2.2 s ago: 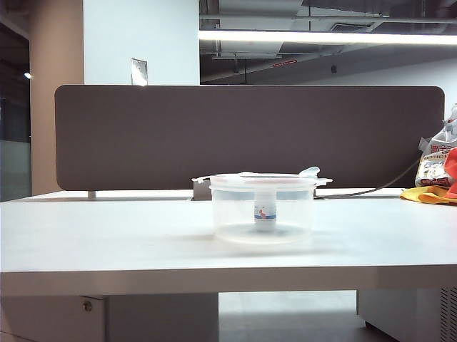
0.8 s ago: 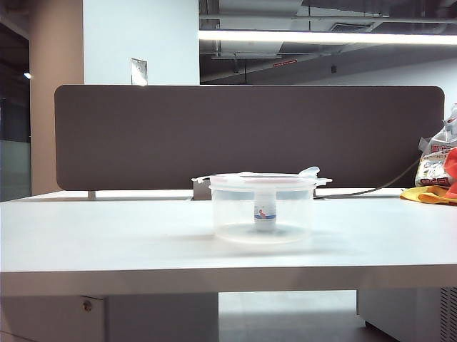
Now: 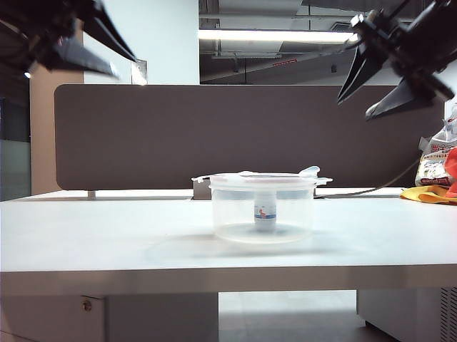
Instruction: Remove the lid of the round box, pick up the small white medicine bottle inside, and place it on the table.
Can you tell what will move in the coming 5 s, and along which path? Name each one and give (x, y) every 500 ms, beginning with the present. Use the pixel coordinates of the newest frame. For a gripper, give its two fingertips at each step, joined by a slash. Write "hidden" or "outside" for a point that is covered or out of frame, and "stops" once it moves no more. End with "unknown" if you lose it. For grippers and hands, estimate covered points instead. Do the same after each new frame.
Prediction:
round translucent lid with tabs: (263, 178) (263, 178) (263, 178) (261, 178) (251, 171) (237, 153) (240, 103) (261, 95) (295, 126) (332, 178) (347, 203)
round clear plastic box: (263, 211) (263, 211) (263, 211) (262, 211) (254, 211) (244, 210) (253, 210) stops
small white medicine bottle: (265, 210) (265, 210) (265, 210) (264, 210) (256, 210) (247, 210) (255, 207) stops
robot's left gripper: (121, 73)/(135, 59) (143, 129)/(168, 108) (159, 167)/(186, 143) (162, 167)/(189, 143) (162, 167)/(189, 143) (158, 168)/(186, 146) (116, 168)/(144, 145) (122, 166)/(149, 140) (128, 167)/(154, 143) (171, 99)/(188, 89) (193, 13)/(210, 2)
robot's right gripper: (338, 100)/(365, 118) (315, 136)/(339, 154) (308, 169)/(330, 185) (302, 166)/(306, 170) (299, 162)/(300, 163) (277, 121)/(278, 123) (264, 48)/(264, 51) (272, 26)/(272, 28) (326, 68)/(327, 70) (354, 129)/(356, 129) (359, 144)/(396, 150)

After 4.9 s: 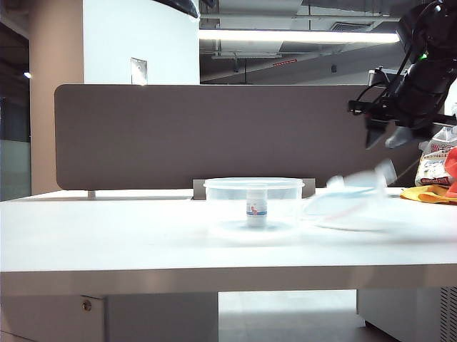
round translucent lid with tabs: (346, 199) (348, 217) stops
small white medicine bottle: (256, 207) (256, 207) (256, 207) (256, 207) (256, 207) (256, 207) (256, 207) (256, 201) (250, 169) (188, 164) (187, 195)
robot's left gripper: (196, 13)/(211, 4) (185, 23)/(202, 11) (183, 51)/(217, 35) (209, 115)/(240, 106) (232, 144)/(259, 134) (245, 170)/(272, 161) (248, 186)/(274, 179) (256, 191)/(273, 187) (256, 154)/(269, 150) (187, 150)/(199, 148) (188, 183)/(200, 181)
robot's right gripper: (367, 146)/(385, 149) (330, 147)/(352, 154) (283, 142)/(307, 146) (337, 31)/(351, 35) outside outside outside outside outside outside outside

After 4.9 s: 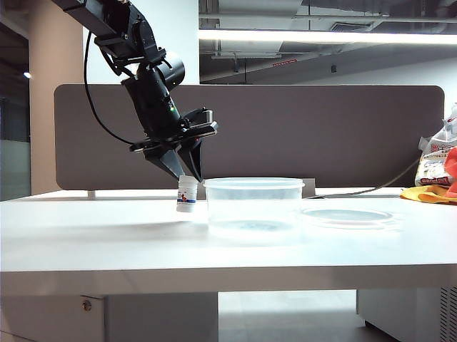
small white medicine bottle: (187, 194) (187, 200) (187, 204) stops
robot's left gripper: (188, 183)/(200, 181) (188, 191)/(200, 189) (164, 188)/(194, 186) (140, 49)/(173, 39) outside outside outside (3, 64)/(23, 52) outside outside outside

